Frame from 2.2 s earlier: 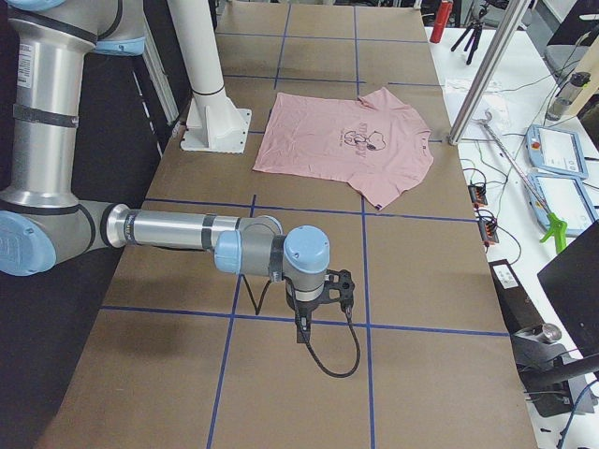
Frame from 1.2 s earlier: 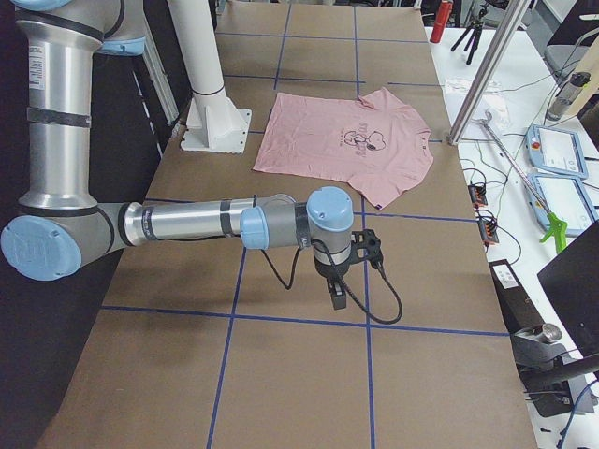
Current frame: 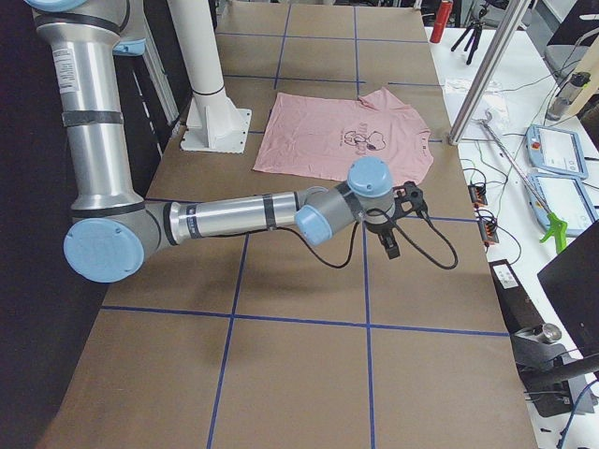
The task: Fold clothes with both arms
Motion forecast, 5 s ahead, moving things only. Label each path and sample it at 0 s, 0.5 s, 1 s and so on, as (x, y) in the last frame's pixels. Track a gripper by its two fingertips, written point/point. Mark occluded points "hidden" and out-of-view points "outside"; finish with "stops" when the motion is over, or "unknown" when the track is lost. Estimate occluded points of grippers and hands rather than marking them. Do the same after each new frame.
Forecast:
robot's right gripper: (386, 208)/(397, 235) (389, 175)/(394, 197) (389, 186)/(392, 201) (383, 195)/(385, 208) (380, 198)/(381, 210) (379, 200)/(381, 211) (380, 201)/(381, 211) (381, 203)/(381, 207) (387, 185)/(387, 186) (388, 156)/(388, 157) (388, 148)/(387, 154)

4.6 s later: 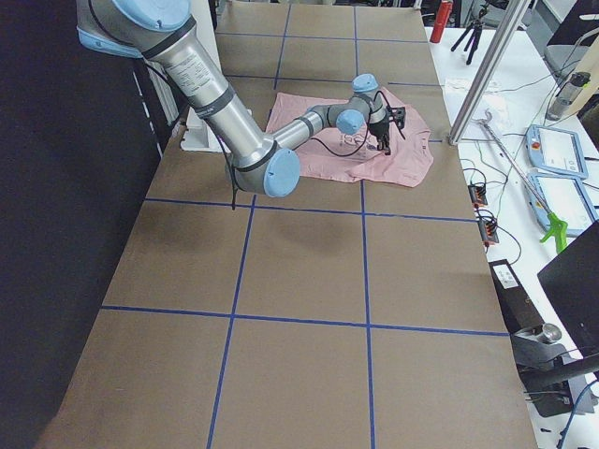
robot's left gripper: outside outside (376, 6)/(368, 14) (377, 33)/(373, 39) (382, 61)/(381, 67) (382, 81)/(382, 87) (383, 88)/(383, 94) (382, 90)/(383, 95) (382, 93)/(382, 94) (384, 91)/(384, 91) (382, 101)/(382, 102)
robot's right gripper: (388, 154)/(388, 155) (388, 145)/(388, 153) (397, 139)/(400, 157) (400, 169)/(409, 192) (394, 194)/(406, 219) stops

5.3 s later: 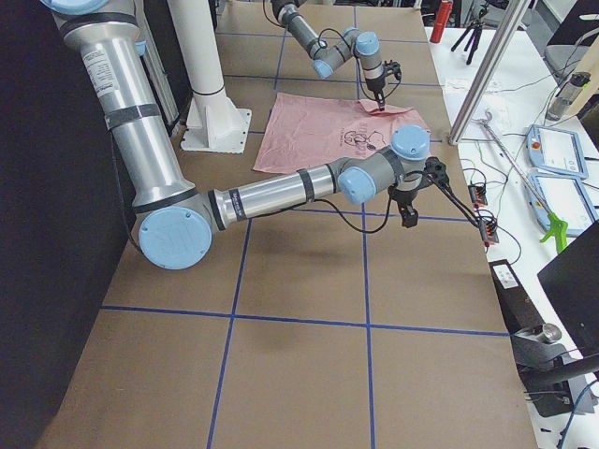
robot's left gripper: (381, 112)/(381, 113) (375, 105)/(375, 114) (354, 86)/(351, 95) (325, 80)/(321, 88) (301, 84)/(298, 90) (289, 89)/(287, 93) (280, 94)/(279, 97) stops
robot's right gripper: (394, 198)/(405, 223) (388, 184)/(399, 209) (348, 153)/(352, 175) (294, 140)/(290, 160) (266, 142)/(261, 160) (263, 144)/(257, 162) (262, 144)/(257, 162) (262, 144)/(256, 162) (262, 144)/(256, 162) (258, 146)/(252, 162) (254, 154)/(249, 164)

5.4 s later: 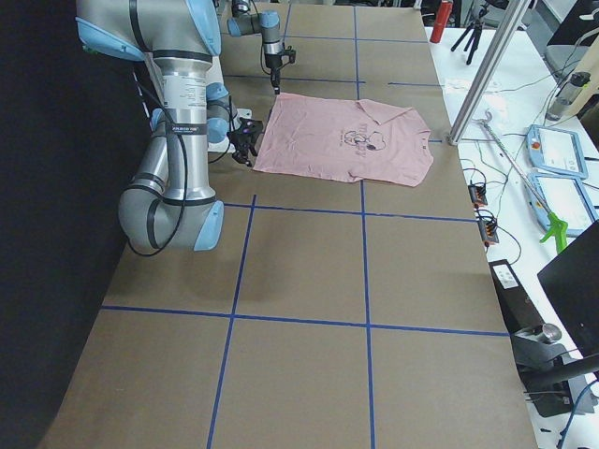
pink T-shirt: (345, 140) (345, 140) (345, 140) (345, 140) (345, 140) (345, 140) (343, 139) (333, 134) (330, 130) stops
robot's left gripper: (277, 97)/(277, 97) (277, 97)/(277, 97) (277, 97)/(277, 97) (277, 97)/(277, 97) (277, 96)/(277, 96) (277, 96)/(277, 96) (277, 95)/(277, 95) (261, 65)/(261, 65) (256, 41)/(256, 41) (299, 57)/(299, 57) (337, 62)/(337, 62)
robot's right gripper: (256, 157)/(251, 167) (259, 163)/(254, 172) (260, 166)/(255, 174) (260, 167)/(256, 173) (259, 167)/(256, 173) (258, 168)/(256, 172) (258, 165)/(258, 165) (252, 141)/(252, 141) (251, 122)/(251, 122) (296, 118)/(296, 119) (344, 133)/(344, 133)

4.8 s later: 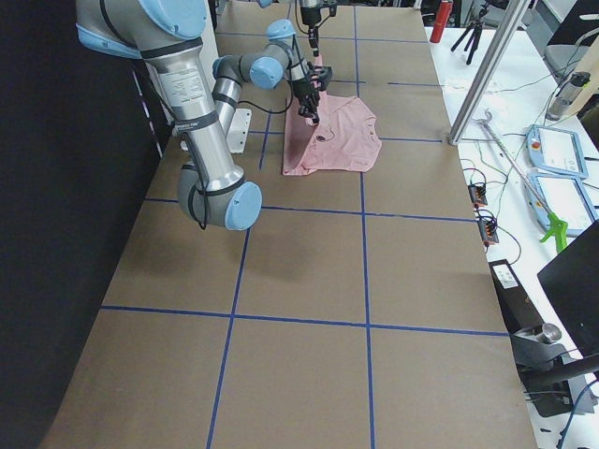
pink T-shirt: (328, 126) (331, 128) (334, 130) (336, 132) (336, 132) (337, 132) (337, 132) (337, 132) (340, 128) (344, 122) (349, 115)
robot's left gripper: (320, 60)/(320, 60) (351, 71)/(351, 71) (363, 86)/(363, 86) (361, 91)/(361, 91) (359, 83)/(357, 90) (337, 70)/(334, 77) (310, 84)/(308, 90) (305, 92)/(304, 98) (300, 97)/(299, 101) (305, 96)/(305, 96) (345, 76)/(345, 76)
robot's right gripper: (323, 124)/(323, 125) (356, 141)/(356, 141) (366, 157)/(366, 157) (370, 162)/(370, 162) (371, 158)/(369, 166) (362, 147)/(362, 164) stops

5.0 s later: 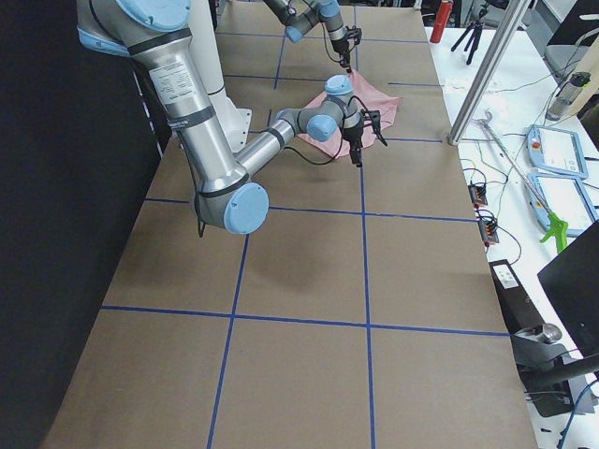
pink T-shirt: (349, 115) (360, 109) (370, 104) (370, 104) (370, 104) (370, 104) (370, 104) (370, 104) (368, 105) (357, 118) (351, 124)
robot's left gripper: (348, 76)/(348, 76) (394, 74)/(394, 74) (402, 63)/(399, 70) (397, 55)/(391, 66) (395, 56)/(390, 67) (395, 57)/(390, 67) (394, 57)/(389, 68) (394, 57)/(389, 68) (394, 57)/(388, 67) (387, 63)/(382, 73) (375, 76)/(370, 84)
robot's right gripper: (360, 149)/(360, 166) (361, 149)/(360, 166) (362, 130)/(358, 148) (360, 116)/(356, 131) (358, 121)/(354, 131) (355, 125)/(352, 133) (352, 127)/(350, 134) (351, 130)/(350, 133) (350, 129)/(350, 129) (337, 140)/(336, 141) (310, 151)/(310, 152)

